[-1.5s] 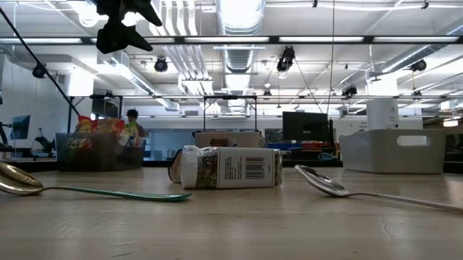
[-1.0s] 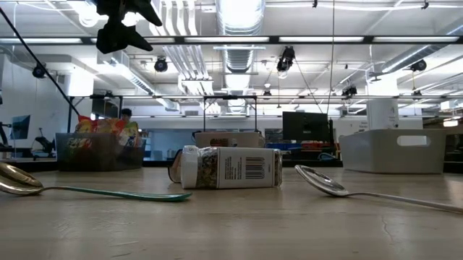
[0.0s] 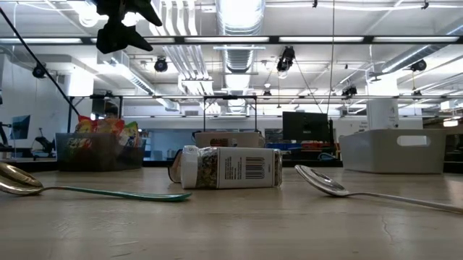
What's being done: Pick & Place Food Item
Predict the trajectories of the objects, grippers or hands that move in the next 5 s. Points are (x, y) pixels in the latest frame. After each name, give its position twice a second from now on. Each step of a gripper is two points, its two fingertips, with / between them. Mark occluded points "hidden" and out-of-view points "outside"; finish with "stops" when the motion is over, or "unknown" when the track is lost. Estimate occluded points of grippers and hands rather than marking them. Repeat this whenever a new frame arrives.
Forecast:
dark spice jar with green label: hidden hidden hidden hidden hidden hidden hidden hidden hidden (407, 49) (287, 60)
robot's right gripper: outside outside outside outside outside outside outside outside outside (400, 16)/(401, 41) (281, 36)/(292, 50)

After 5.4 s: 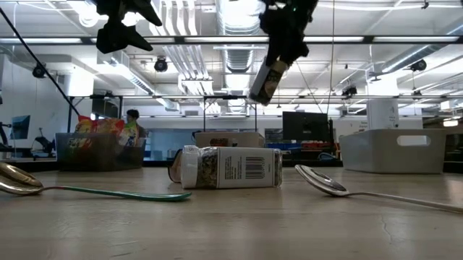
dark spice jar with green label: (268, 79) (251, 103) (252, 113) (252, 123) (252, 133) (254, 135) (256, 143) stops
robot's right gripper: (269, 64)/(277, 71) (255, 89)/(258, 93) (245, 101)/(248, 103) (251, 106)/(254, 109) (254, 120)/(257, 122) (255, 120)/(257, 122) (262, 130)/(262, 132) (261, 132)/(261, 132) (260, 132)/(261, 132) (257, 117)/(260, 118) (260, 84)/(266, 90)

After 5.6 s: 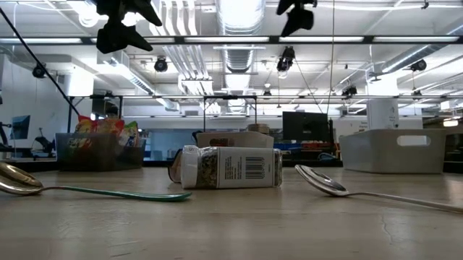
gold spoon with green handle: (85, 188) (85, 188) (85, 188) (85, 188) (85, 188) (85, 188) (85, 188) (85, 188) (85, 188) (87, 188) (102, 146)
robot's left gripper: (152, 50)/(160, 26) (152, 50)/(160, 26) (152, 50)/(160, 26) (158, 44)/(167, 20) (161, 52)/(173, 27) (151, 60)/(154, 25) (125, 91)/(99, 58) (92, 157)/(41, 149) (87, 182)/(33, 182) (82, 195)/(61, 197) (73, 198)/(65, 199)
robot's right gripper: (278, 14)/(282, 36) outside/(314, 29) (341, 1)/(344, 38) outside/(347, 30) outside/(346, 30) outside/(345, 30) outside/(346, 35) outside/(345, 34) outside/(335, 15) outside/(333, 3) outside/(333, 3)

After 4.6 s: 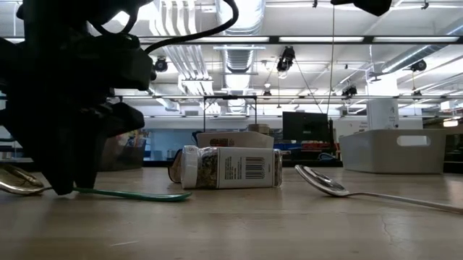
gold spoon with green handle: (87, 188) (106, 136) (125, 84) (153, 36) (192, 15) (198, 7) (208, 1) (223, 0) (241, 0) (260, 28) (296, 64)
robot's left gripper: (81, 196)/(61, 198) (70, 198)/(68, 199) (72, 128)/(71, 128) (166, 43)/(166, 43) (195, 22)/(195, 22) (194, 3)/(194, 3) outside outside outside outside outside
robot's right gripper: outside/(333, 3) outside/(333, 3) outside/(333, 2) outside/(306, 1) (289, 1)/(269, 7) outside/(230, 0) (241, 7)/(232, 10) (235, 12)/(235, 12) (247, 2)/(247, 2) (282, 39)/(282, 39) (311, 66)/(311, 66)

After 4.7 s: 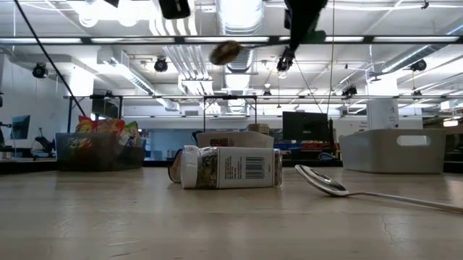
gold spoon with green handle: (266, 46) (315, 76) (364, 106) hidden hidden hidden hidden hidden hidden hidden hidden
robot's left gripper: outside outside outside outside outside outside (191, 2)/outside (190, 5)/outside (178, 10)/outside (175, 23)/outside (170, 73)/(165, 52)
robot's right gripper: (293, 49)/(293, 49) (340, 84)/(341, 84) (382, 110)/(382, 110) (394, 129)/(394, 129) (400, 146)/(400, 146) (403, 156)/(404, 156) (397, 156)/(404, 155) (386, 147)/(399, 145) (352, 87)/(357, 97) (334, 65)/(336, 78) (323, 53)/(318, 72)

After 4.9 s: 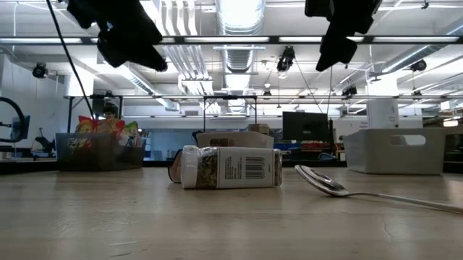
seasoning jar with white lid and barcode: (231, 168) (231, 168) (231, 168) (231, 168) (231, 168) (231, 168) (232, 167) (234, 161) (208, 105) (191, 72) (190, 58)
robot's left gripper: (165, 66)/(159, 41) (179, 115)/(176, 113) (181, 143)/(180, 145) (193, 142)/(195, 145) (196, 145)/(198, 148) (200, 165)/(205, 177) (199, 168)/(205, 182) (199, 173)/(202, 177) (181, 110)/(187, 92) (160, 59)/(172, 39) (164, 58)/(174, 43)
robot's right gripper: (324, 52)/(319, 70) (310, 32)/(304, 56) (307, 28)/(301, 52) (308, 29)/(302, 53) (308, 29)/(302, 53) (310, 30)/(303, 54) (310, 30)/(302, 54) (310, 30)/(303, 54) (311, 31)/(304, 55) (308, 32)/(301, 55) (318, 40)/(310, 60)

